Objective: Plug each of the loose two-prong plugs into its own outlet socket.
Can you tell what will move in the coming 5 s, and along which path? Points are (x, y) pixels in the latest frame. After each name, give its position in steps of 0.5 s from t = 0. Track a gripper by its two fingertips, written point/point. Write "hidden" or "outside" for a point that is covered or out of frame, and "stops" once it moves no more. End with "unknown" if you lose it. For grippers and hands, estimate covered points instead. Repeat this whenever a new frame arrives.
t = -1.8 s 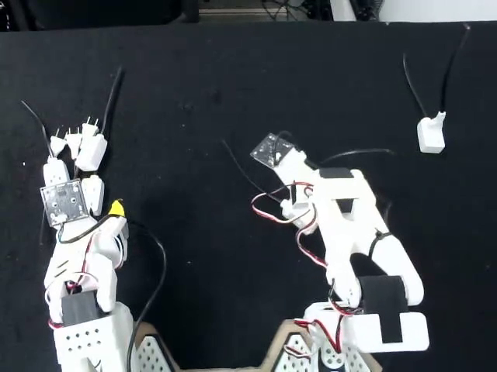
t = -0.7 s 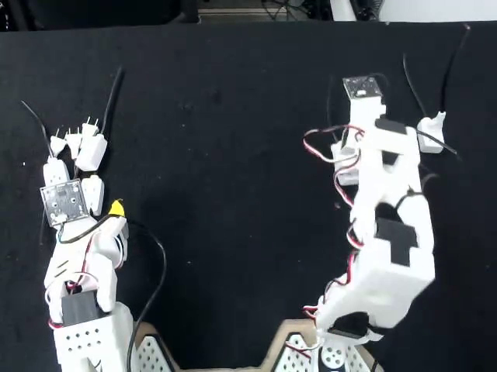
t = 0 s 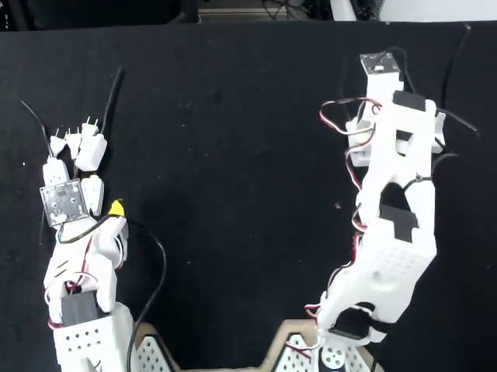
right gripper: (363, 145)/(390, 146) (368, 146)/(394, 148) (393, 139)/(419, 143) (396, 133)/(423, 138) (398, 133)/(424, 138) (398, 134)/(425, 139) (407, 126)/(433, 132) (401, 127)/(428, 133) (393, 131)/(420, 135) (387, 128)/(413, 133) (379, 124)/(406, 128)

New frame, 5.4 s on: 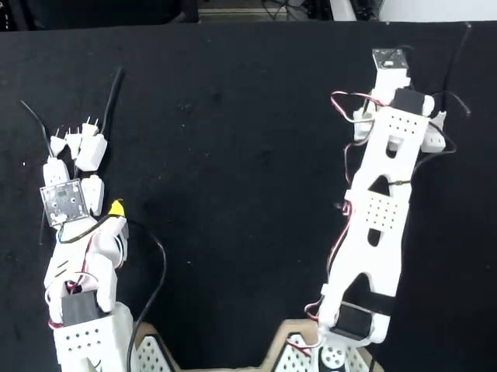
left gripper: (119, 200)/(113, 205) (119, 200)/(113, 205) (119, 200)/(113, 205) (119, 200)/(113, 205) (119, 200)/(113, 205) (119, 200)/(113, 205) (119, 200)/(113, 205) (119, 200)/(113, 205) (119, 202)/(114, 206) (107, 197)/(103, 203) (52, 168)/(58, 185)
right gripper: (371, 133)/(398, 136) (378, 134)/(405, 137) (379, 133)/(408, 136) (373, 127)/(405, 130) (364, 120)/(396, 123) (319, 108)/(344, 108) (266, 133)/(286, 128) (244, 154)/(258, 148) (241, 168)/(250, 166) (238, 179)/(244, 180) (238, 177)/(243, 179)

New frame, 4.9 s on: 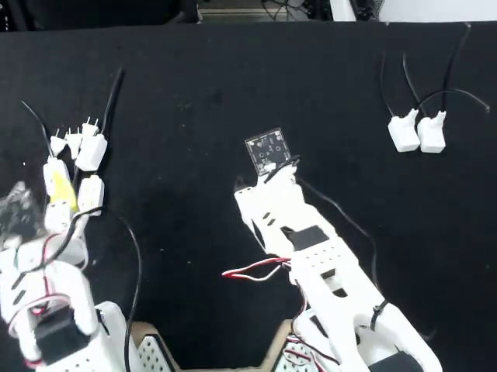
white socket with black cord: (91, 192) (91, 192) (91, 192) (91, 192) (91, 192) (91, 192) (93, 185) (106, 183) (108, 184) (108, 184) (126, 195)
left gripper: (56, 172)/(61, 188) (38, 154)/(46, 173) (40, 152)/(43, 167) (64, 176)/(54, 180) (71, 198)/(58, 200) (71, 192)/(60, 194) (80, 189)/(68, 190) (97, 181)/(82, 183) (120, 176)/(86, 184) (129, 184)/(92, 189) (147, 196)/(112, 199)

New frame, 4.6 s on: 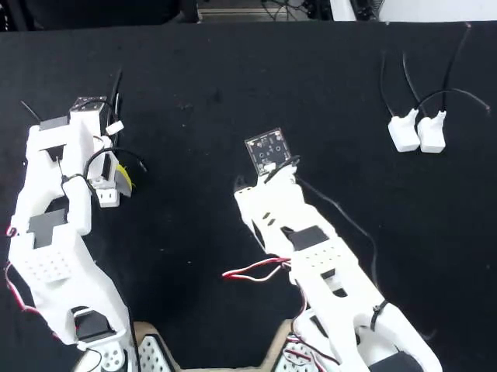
white socket with black cord: (108, 184) (131, 197) (154, 211) (159, 209) (164, 208) (171, 207) (185, 207) (199, 208) (199, 209) (196, 211) (181, 227)
left gripper: (130, 186)/(93, 190) (151, 199)/(116, 202) (172, 212)/(140, 214) (168, 209)/(142, 211) (164, 206)/(144, 208) (164, 204)/(150, 206) (181, 208)/(168, 211) (198, 211)/(187, 216) (186, 193)/(169, 211) (168, 170)/(142, 203) (151, 180)/(130, 207)
right gripper: (238, 177)/(243, 179) (238, 177)/(243, 179) (238, 177)/(243, 179) (238, 177)/(243, 179) (238, 177)/(243, 179) (240, 176)/(245, 178) (251, 169)/(257, 170) (263, 161)/(268, 163) stops

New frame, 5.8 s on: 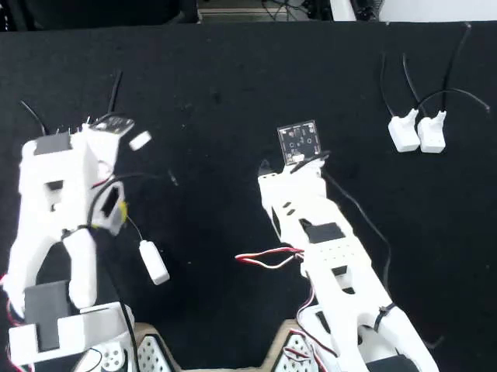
white socket with black cord: (152, 258) (174, 246) (200, 214) (211, 195) (211, 195) (210, 196) (203, 198) (198, 199) stops
left gripper: (125, 211)/(118, 219) (165, 236)/(153, 240) (199, 217)/(188, 223) (185, 176)/(176, 185) (157, 161)/(147, 172) (140, 163)/(128, 178) (122, 168)/(108, 185) (103, 171)/(90, 178) (92, 188)/(80, 192) (81, 204)/(69, 206) (74, 218)/(57, 217)
right gripper: (263, 160)/(269, 161) (273, 157)/(279, 159) (277, 157)/(283, 158) (277, 157)/(283, 158) (276, 157)/(281, 158) stops

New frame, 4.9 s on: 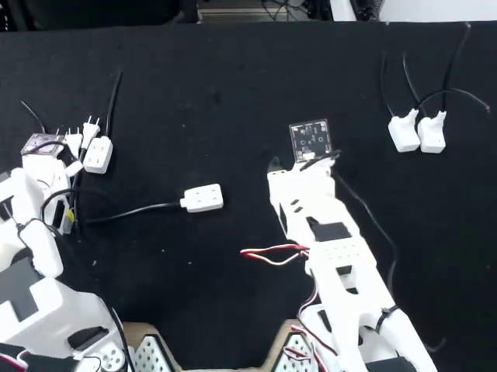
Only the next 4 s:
white two-prong plug with black cord: hidden (57, 147) (57, 147) (57, 147) (57, 147) (57, 147) (55, 148) (27, 168) (26, 170)
left gripper: (72, 218)/(61, 217) (75, 218)/(50, 217) (60, 215)/(42, 215) (43, 214)/(32, 214) (42, 213)/(33, 214) (41, 213)/(35, 214) (27, 208)/(22, 211) outside outside
right gripper: (274, 157)/(280, 159) (268, 158)/(273, 159) stops

